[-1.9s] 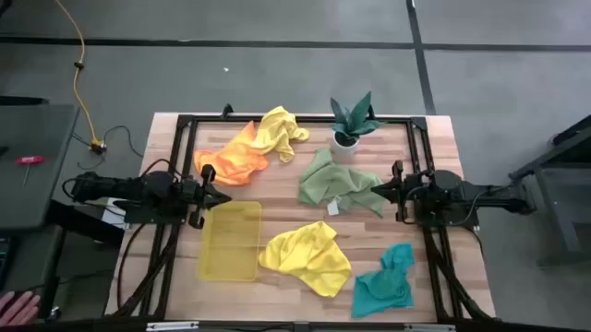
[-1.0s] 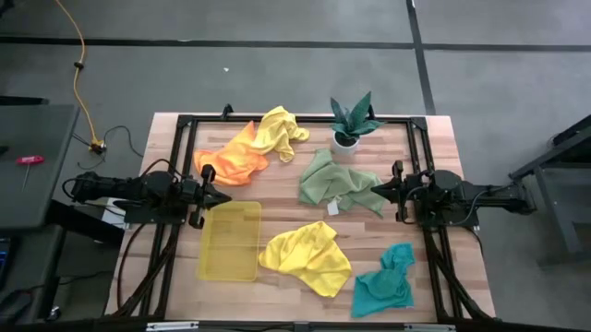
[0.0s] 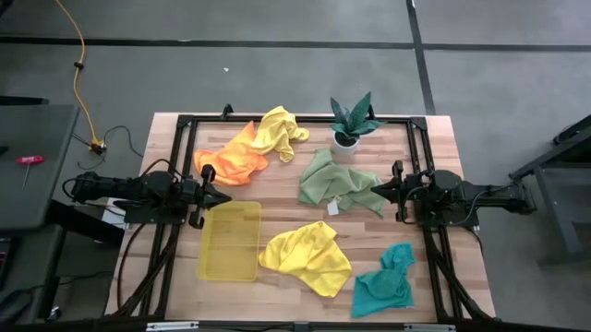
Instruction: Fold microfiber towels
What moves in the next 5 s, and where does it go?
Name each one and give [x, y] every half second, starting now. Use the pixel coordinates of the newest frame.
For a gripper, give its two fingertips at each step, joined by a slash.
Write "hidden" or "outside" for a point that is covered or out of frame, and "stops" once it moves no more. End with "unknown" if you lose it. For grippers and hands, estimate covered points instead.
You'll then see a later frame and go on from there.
robot's left gripper: [232, 201]/[232, 201] [232, 201]/[232, 201] [232, 201]/[232, 201] [232, 201]/[232, 201] [230, 198]/[230, 198] [218, 170]/[218, 170] [228, 168]/[228, 168] stops
robot's right gripper: [370, 190]/[370, 190] [370, 190]/[370, 190] [373, 184]/[373, 184] [416, 150]/[416, 150] [381, 146]/[381, 146] [367, 140]/[367, 140] [358, 157]/[359, 154] [384, 208]/[391, 202] [378, 214]/[385, 209] [376, 218]/[383, 213] [377, 217]/[377, 216]

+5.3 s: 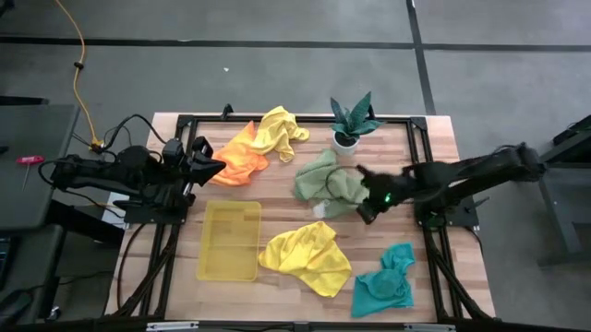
light green microfiber towel: [331, 184] [326, 186] [324, 181] [326, 172] [326, 172] [326, 172] [326, 172] [326, 172] [326, 173] [318, 170] [313, 162]
robot's left gripper: [229, 165]/[229, 165] [264, 177]/[264, 177] [292, 189]/[294, 197] [307, 176]/[309, 186] [286, 177]/[287, 187] [289, 181]/[291, 190] [291, 186]/[294, 191] [292, 188]/[295, 192] [294, 192]/[294, 192] [284, 158]/[284, 158] [258, 122]/[258, 122]
robot's right gripper: [357, 211]/[357, 211] [350, 166]/[350, 166] [348, 169]/[348, 169] [346, 131]/[346, 131] [348, 133]/[348, 133] [347, 134]/[347, 134] [347, 134]/[347, 134] [347, 134]/[347, 134] [347, 134]/[347, 134] [345, 146]/[345, 146] [370, 132]/[370, 132]

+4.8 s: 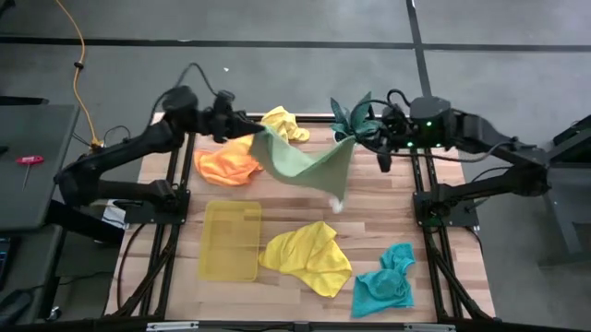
light green microfiber towel: [308, 164] [319, 160] [326, 152] [335, 147] [335, 170] [330, 187] [330, 197] [330, 205] [329, 203] [329, 194] [329, 190]
robot's left gripper: [264, 126]/[264, 126] [267, 138]/[267, 138] [267, 120]/[267, 120] [274, 135]/[274, 135] [280, 169]/[280, 169] [285, 208]/[285, 208] [278, 238]/[278, 238] [274, 247]/[274, 247] [281, 216]/[281, 216] [279, 192]/[279, 192] [278, 188]/[278, 188]
robot's right gripper: [357, 139]/[357, 139] [386, 136]/[386, 136] [406, 124]/[406, 124] [410, 127]/[410, 127] [400, 161]/[400, 161] [390, 197]/[390, 197] [392, 229]/[392, 229] [397, 243]/[397, 243] [384, 210]/[384, 210] [389, 182]/[389, 182] [388, 182]/[388, 182]

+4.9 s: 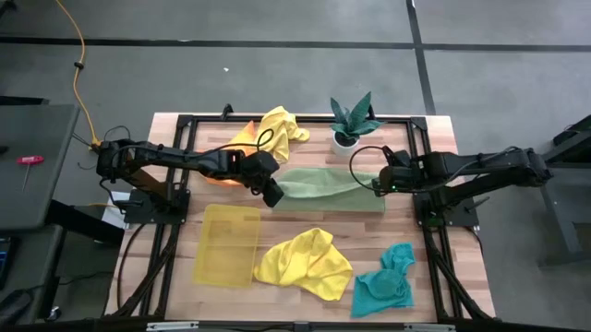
robot's left gripper: [278, 188]/[278, 188] [278, 186]/[279, 186] [274, 177]/[276, 180] [275, 183]/[276, 188] [278, 207]/[279, 207] [281, 202]/[281, 202] [277, 194]/[277, 194] [277, 177]/[277, 177] [271, 193]/[272, 195] [275, 194]/[281, 198] [273, 191]/[280, 194]
robot's right gripper: [389, 181]/[389, 181] [388, 182]/[388, 182] [385, 171]/[394, 170] [385, 176]/[395, 173] [385, 175]/[395, 172] stops

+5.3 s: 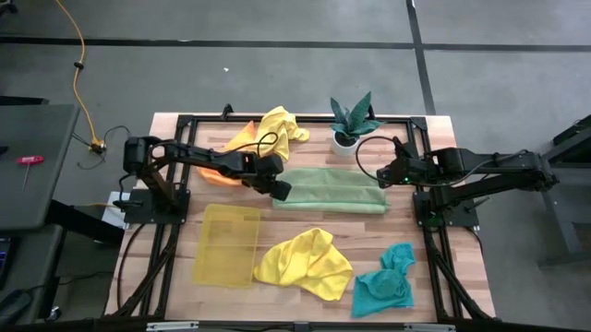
robot's left gripper: [274, 192]/[281, 195] [278, 195]/[285, 197] [273, 190]/[279, 193] [274, 189]/[281, 192] [276, 194]/[283, 196] [280, 194]/[287, 196] [276, 198]/[283, 202] [277, 202]/[283, 205] [279, 202]/[281, 203] [283, 192]/[283, 192] [288, 182]/[288, 182]
robot's right gripper: [383, 170]/[393, 167] [382, 170]/[391, 167] [382, 170]/[391, 167] [381, 170]/[391, 167] [380, 169]/[390, 167] [380, 169]/[389, 166] [380, 169]/[389, 166] [380, 169]/[389, 166] [380, 168]/[389, 165] [379, 182]/[387, 176] [395, 202]/[400, 194]

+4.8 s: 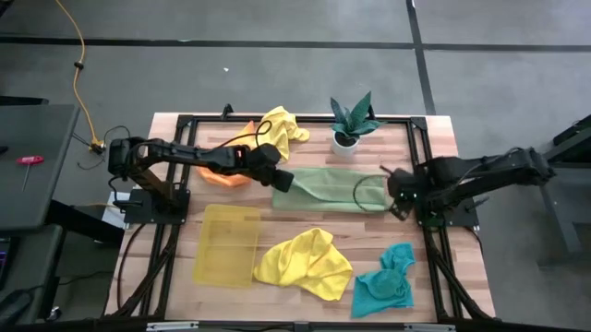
robot's left gripper: [287, 182]/[287, 182] [289, 182]/[289, 182] [289, 182]/[289, 182] [289, 182]/[289, 182] [288, 178]/[288, 178] [276, 170]/[276, 170] [275, 165]/[275, 165] [273, 159]/[275, 160] [270, 150]/[276, 152] [288, 178]/[290, 183] [288, 199]/[288, 200]
robot's right gripper: [399, 206]/[405, 198] [389, 207]/[395, 202] [387, 208]/[393, 203] [390, 204]/[390, 204] [382, 195]/[382, 195] [387, 182]/[387, 182] [386, 180]/[386, 180] [383, 179]/[383, 179] [380, 176]/[380, 176] [370, 205]/[370, 205] [369, 207]/[369, 207]

